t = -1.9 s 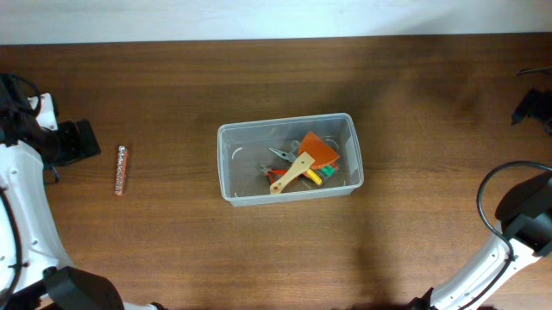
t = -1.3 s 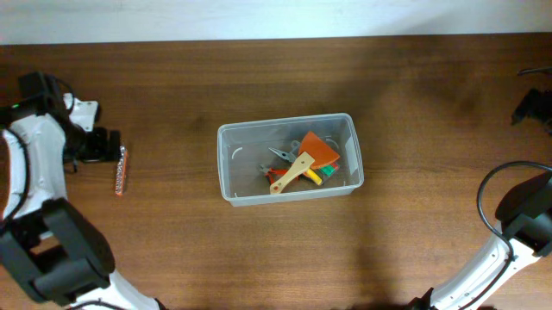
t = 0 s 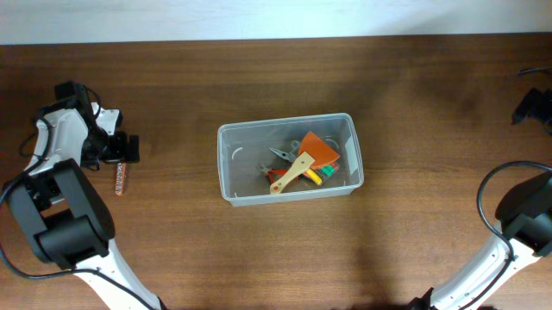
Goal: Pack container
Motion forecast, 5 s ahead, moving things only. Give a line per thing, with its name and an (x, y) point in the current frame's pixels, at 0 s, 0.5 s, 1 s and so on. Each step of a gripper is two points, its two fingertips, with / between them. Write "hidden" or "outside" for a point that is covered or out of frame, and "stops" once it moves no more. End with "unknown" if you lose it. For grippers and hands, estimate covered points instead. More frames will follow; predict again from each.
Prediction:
orange socket rail: (121, 171) (121, 171) (121, 171) (121, 171) (121, 171) (121, 172) (121, 171) (136, 142) (218, 109) (249, 135) (272, 156)
robot's left gripper: (98, 161)/(137, 159) (100, 163)/(138, 160) (102, 166)/(140, 163) (104, 165)/(138, 163) (114, 165)/(128, 164) (119, 166)/(125, 166) (121, 171)/(125, 170) (122, 129)/(126, 129) (253, 102)/(257, 105) (285, 133)/(288, 136) (278, 151)/(281, 155)

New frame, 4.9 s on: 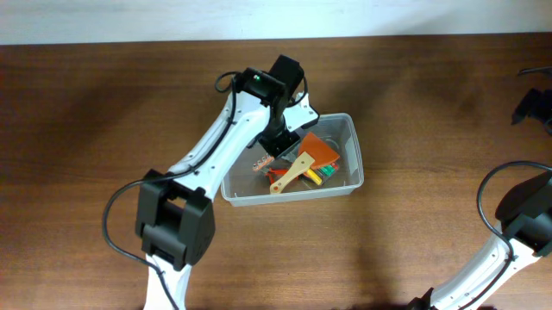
orange socket rail: (274, 156) (264, 158) (257, 159) (254, 157) stops
robot's left gripper: (280, 149)/(283, 152) (271, 154)/(274, 157) (263, 154)/(266, 158) (262, 153)/(267, 159) (263, 127)/(274, 139) (210, 83)/(247, 108) (78, 66)/(140, 77) (61, 124)/(130, 131) (91, 203)/(152, 203) (100, 207)/(158, 208) (101, 207)/(159, 208)
robot's right gripper: (514, 123)/outside (514, 123)/outside (514, 123)/outside (514, 123)/outside (514, 123)/outside (514, 123)/outside (514, 123)/outside (514, 123)/outside (514, 123)/outside (499, 110)/(543, 130) (446, 109)/(502, 118)

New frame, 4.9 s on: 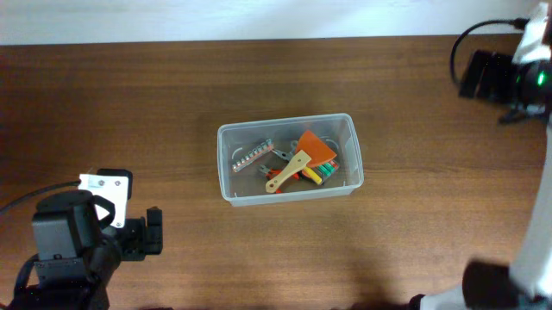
robot's right gripper: (461, 82)/(517, 93) (424, 223)/(478, 231) (447, 178)/(509, 185) (440, 155)/(504, 152) (417, 176)/(476, 168) (394, 188)/(447, 175) (385, 189)/(434, 176) (386, 189)/(432, 182) stops

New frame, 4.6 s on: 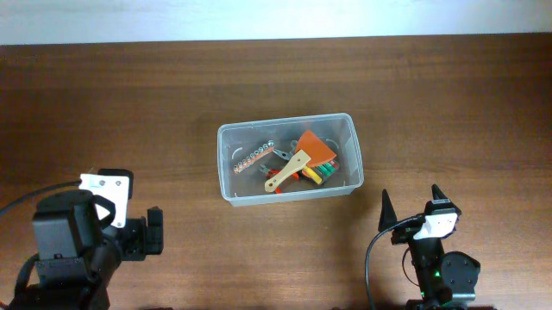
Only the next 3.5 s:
robot's left gripper: (102, 207)/(159, 208) (99, 206)/(157, 207) (89, 168)/(157, 171) (121, 176)/(181, 185) (114, 187)/(170, 186) (124, 197)/(173, 193) stops

